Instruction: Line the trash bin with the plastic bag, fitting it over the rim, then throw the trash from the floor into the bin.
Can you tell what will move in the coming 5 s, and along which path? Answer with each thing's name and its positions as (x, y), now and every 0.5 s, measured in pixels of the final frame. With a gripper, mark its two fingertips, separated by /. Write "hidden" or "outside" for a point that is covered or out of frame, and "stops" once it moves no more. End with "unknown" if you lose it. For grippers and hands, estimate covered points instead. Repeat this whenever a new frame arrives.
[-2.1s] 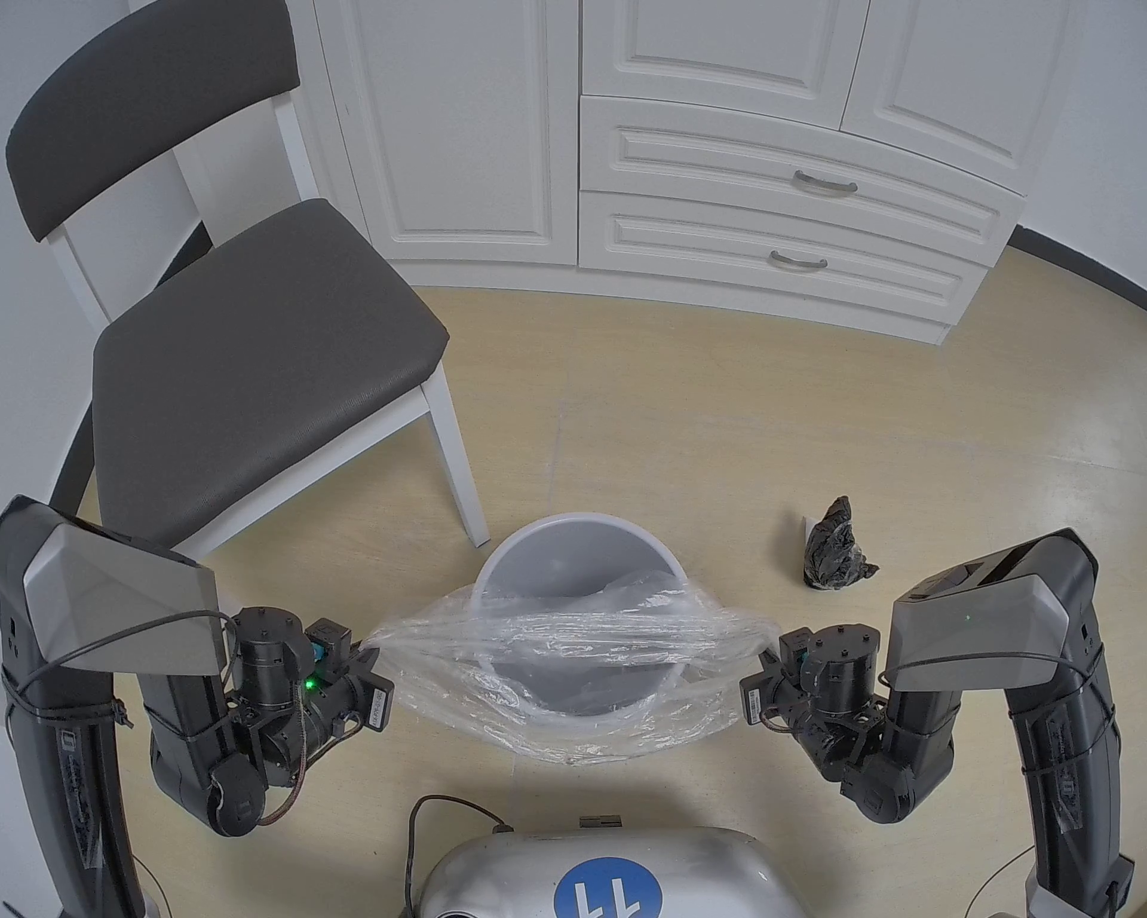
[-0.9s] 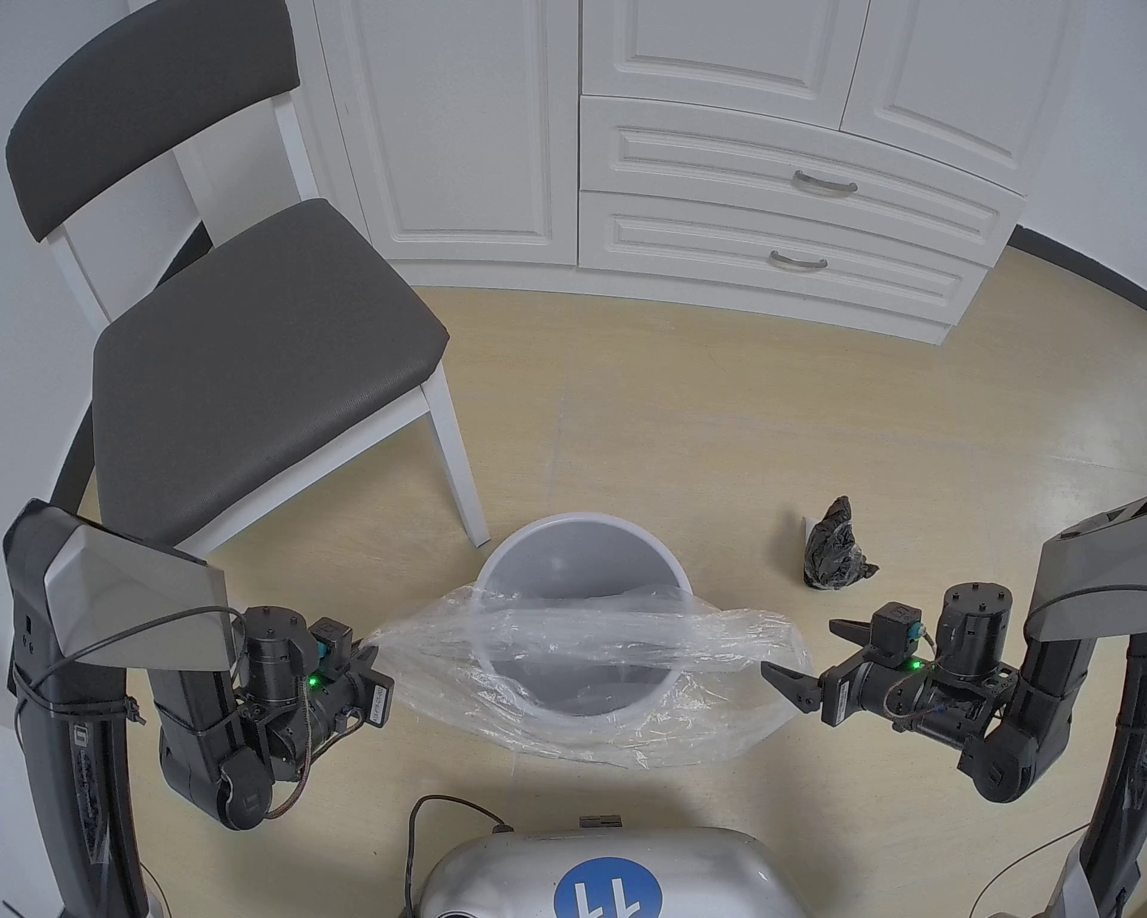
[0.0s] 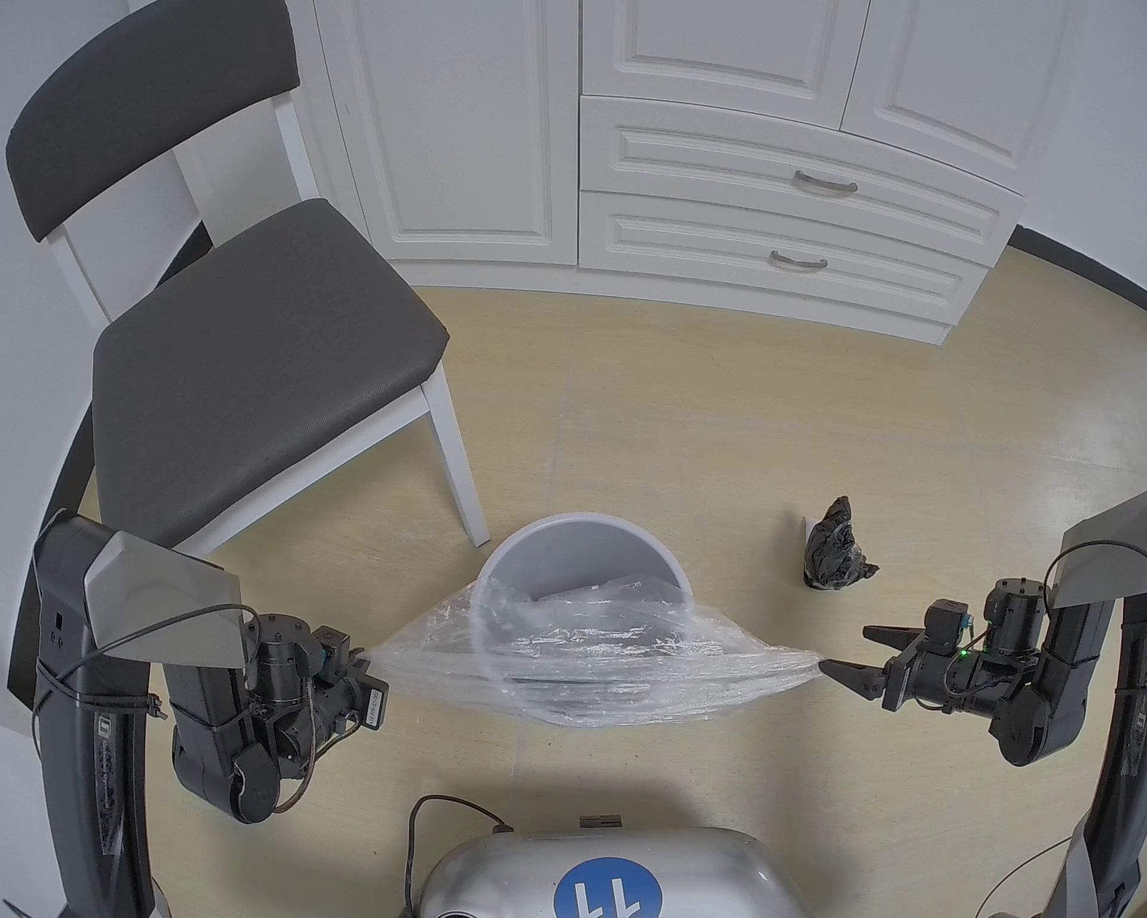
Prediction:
clear plastic bag: (591, 654) (590, 654) (602, 663) (602, 662) (601, 662) (597, 662) (598, 661) (597, 656) (590, 636) (583, 616) (577, 600)
robot's left gripper: (360, 657)/(365, 658) (362, 661)/(367, 663) (386, 694)/(391, 697) (390, 698)/(394, 700) (369, 679)/(417, 705) (350, 674)/(414, 739) (326, 648)/(393, 717) (322, 643)/(390, 711) stops
robot's right gripper: (824, 667)/(866, 637) (821, 653)/(873, 618) (858, 617)/(911, 582) (789, 629)/(863, 591) (681, 692)/(760, 619) (600, 695)/(655, 595) (586, 717)/(628, 627) (586, 666)/(596, 646) (568, 572)/(572, 568) (563, 469)/(567, 467) (557, 451)/(561, 449)

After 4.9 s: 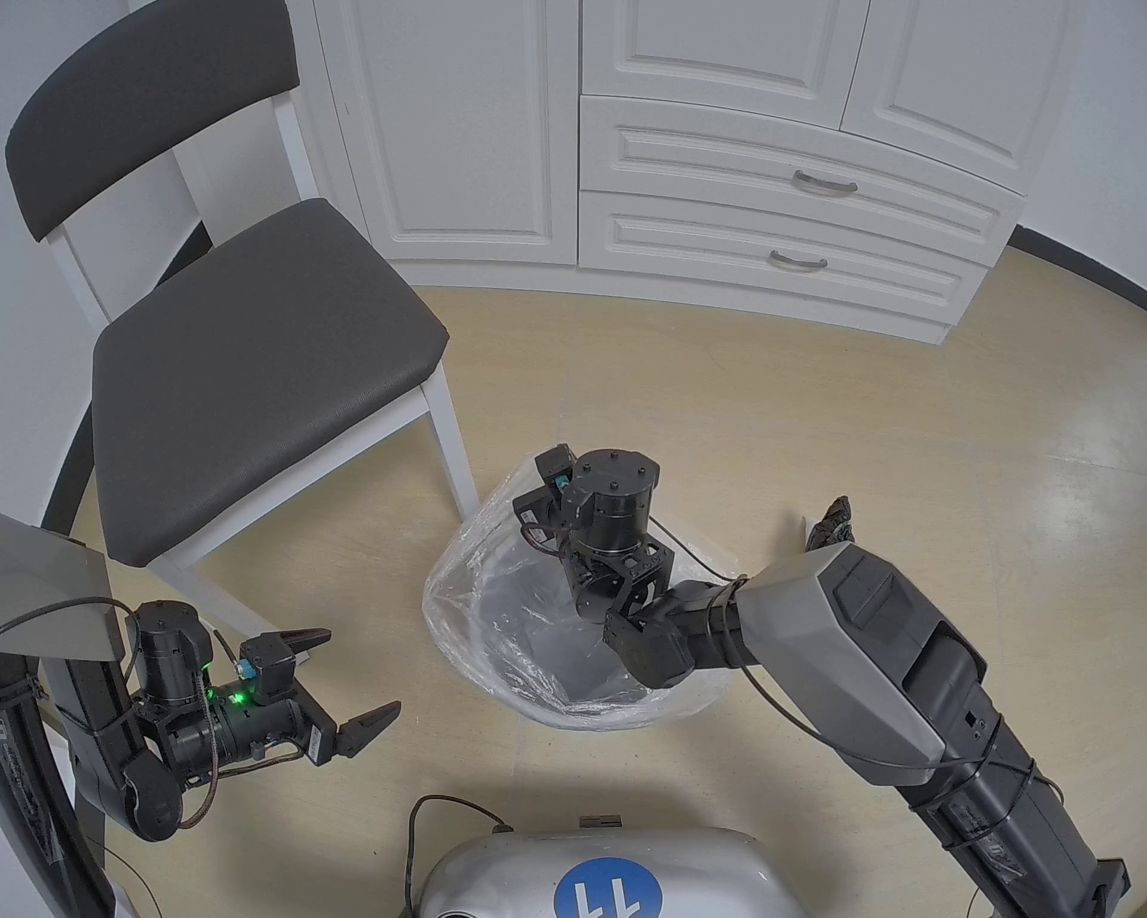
robot's left gripper: (326, 639)/(394, 707) (328, 637)/(396, 704) (341, 641)/(409, 708) (371, 611)/(463, 652) (390, 584)/(479, 612) (382, 582)/(470, 607) (356, 558)/(442, 574) (353, 546)/(439, 560) (351, 541)/(436, 554) (343, 536)/(428, 544) (351, 535)/(433, 537)
robot's right gripper: (557, 451)/(562, 449) (517, 453)/(601, 419) (547, 521)/(629, 466) (606, 564)/(704, 526) (640, 601)/(738, 584) (647, 609)/(739, 593) (663, 565)/(754, 557) (658, 612)/(750, 590) (663, 556)/(750, 548) (670, 521)/(754, 524) (665, 500)/(743, 513)

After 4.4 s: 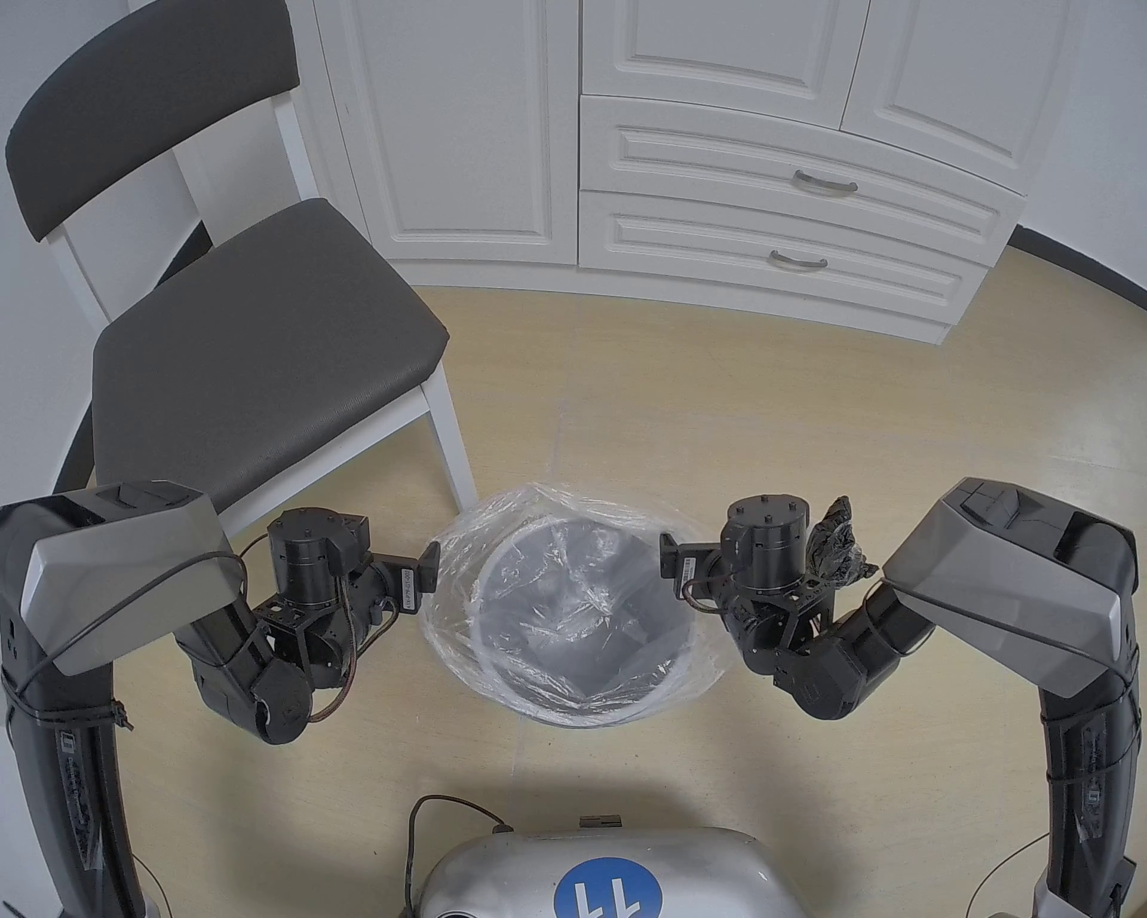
clear plastic bag: (579, 604) (580, 608) (582, 612) (582, 614) (581, 611) (583, 611) (589, 614) (589, 621) (585, 632) stops
robot's left gripper: (346, 538)/(431, 548) (348, 534)/(430, 539) (359, 546)/(438, 549) (362, 565)/(440, 569) (345, 553)/(427, 558) (356, 568)/(439, 580) (365, 597)/(445, 614) (375, 621)/(452, 638) (377, 632)/(452, 647) (365, 633)/(438, 649) (356, 622)/(432, 643)
robot's right gripper: (671, 534)/(756, 532) (666, 502)/(745, 514) (673, 502)/(748, 518) (680, 513)/(753, 529) (667, 519)/(745, 529) (703, 556)/(783, 547) (723, 575)/(800, 564) (715, 609)/(788, 596) (708, 643)/(779, 630) (707, 640)/(779, 629) (720, 630)/(795, 613)

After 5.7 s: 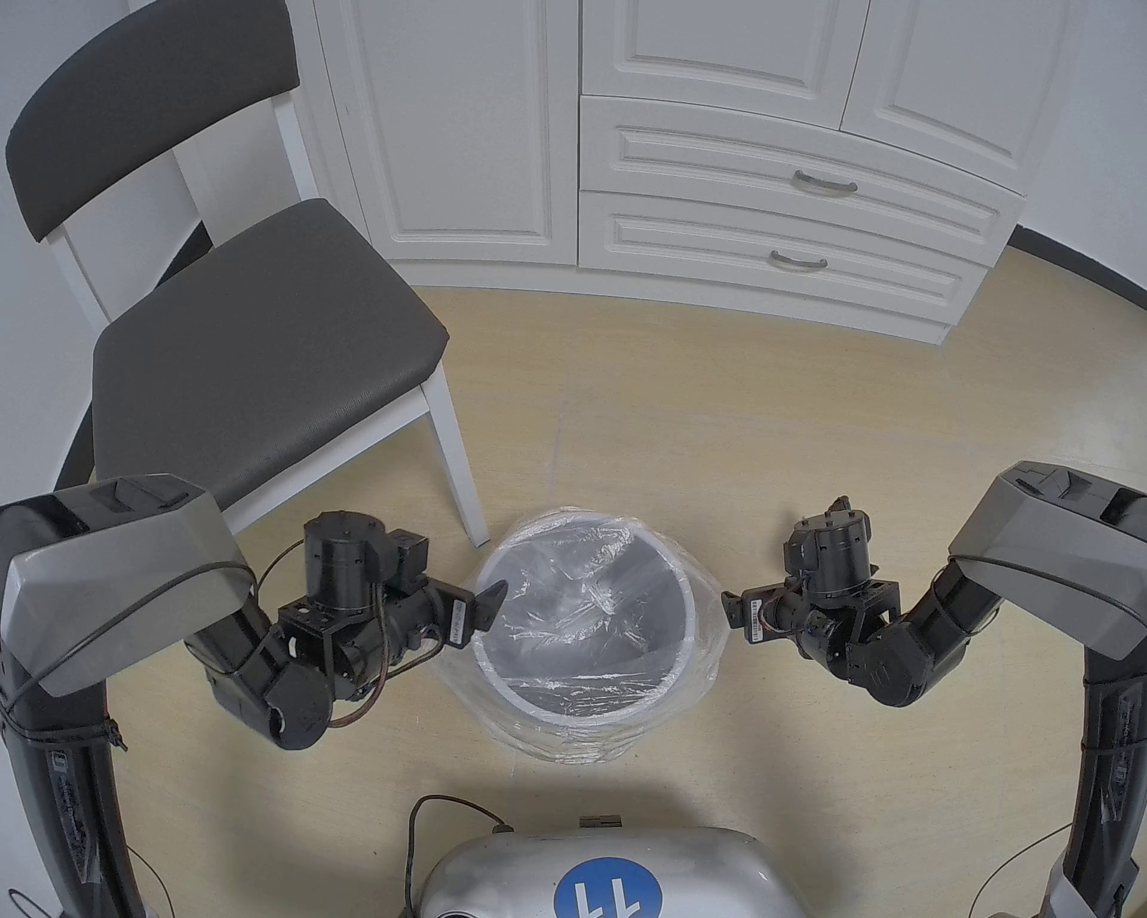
robot's left gripper: (413, 558)/(497, 586) (457, 554)/(537, 579) (433, 529)/(509, 546) (437, 552)/(516, 571) (373, 583)/(454, 598) (356, 625)/(429, 640) (385, 612)/(454, 626) (414, 591)/(482, 601) (379, 614)/(450, 621) (339, 598)/(413, 610) (322, 581)/(398, 594)
robot's right gripper: (730, 594)/(809, 578) (738, 583)/(817, 568) (740, 582)/(819, 567) (736, 590)/(815, 573) (731, 605)/(809, 586) (734, 613)/(809, 595) (737, 617)/(811, 600) (733, 620)/(807, 602) (715, 600)/(795, 575) (602, 605)/(689, 553) (572, 627)/(649, 571)

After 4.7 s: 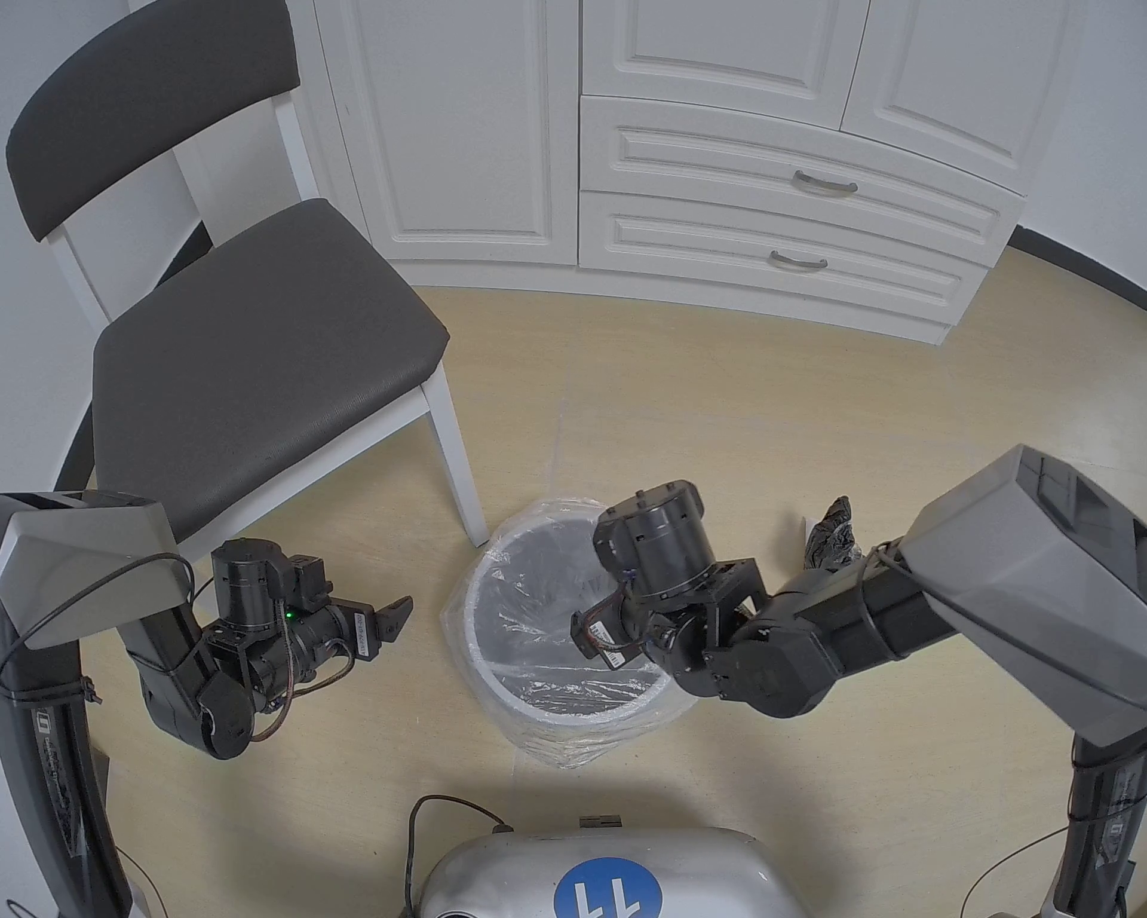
round grey trash bin: (577, 619) (577, 619) (577, 619) (577, 619) (577, 619) (577, 619) (577, 619) (577, 619) (586, 601) stops
robot's left gripper: (330, 589)/(406, 602) (318, 579)/(395, 592) stops
robot's right gripper: (584, 613)/(668, 556) (572, 643)/(644, 585) (581, 690)/(647, 623) (572, 733)/(636, 654) (534, 740)/(594, 663) (567, 727)/(570, 723) (553, 708)/(559, 699) (529, 732)/(583, 659) (559, 694)/(562, 690) (556, 725)/(559, 721) (548, 714)/(551, 710)

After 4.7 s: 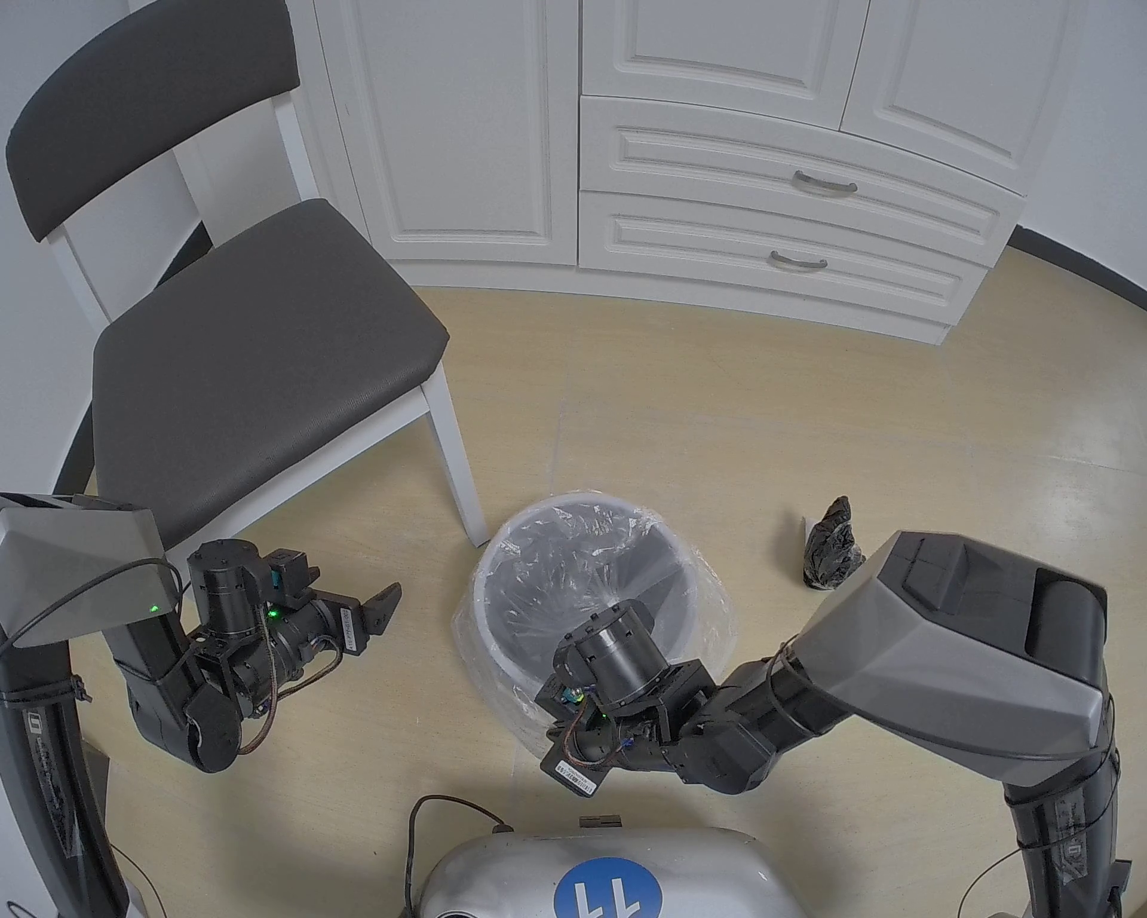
clear plastic bag: (591, 622) (595, 611) (600, 599) (604, 610) (606, 617) stops
round grey trash bin: (586, 601) (592, 590) (597, 579) (603, 593) stops
robot's left gripper: (316, 574)/(394, 589) (317, 575)/(394, 589) (317, 574)/(394, 589) (313, 570)/(390, 584) (309, 564)/(387, 578) (309, 566)/(387, 579) (309, 567)/(387, 581) (311, 569)/(389, 583) (314, 572)/(392, 587) (318, 562)/(400, 580) (274, 558)/(360, 579)
robot's right gripper: (554, 733)/(557, 729) (548, 715)/(551, 711) (528, 756)/(582, 686) (572, 744)/(635, 662) (661, 643)/(734, 575) (737, 609)/(808, 560) (710, 625)/(779, 590) (708, 658)/(775, 625) (745, 657)/(816, 619) (822, 578)/(901, 546) (930, 530)/(1011, 496)

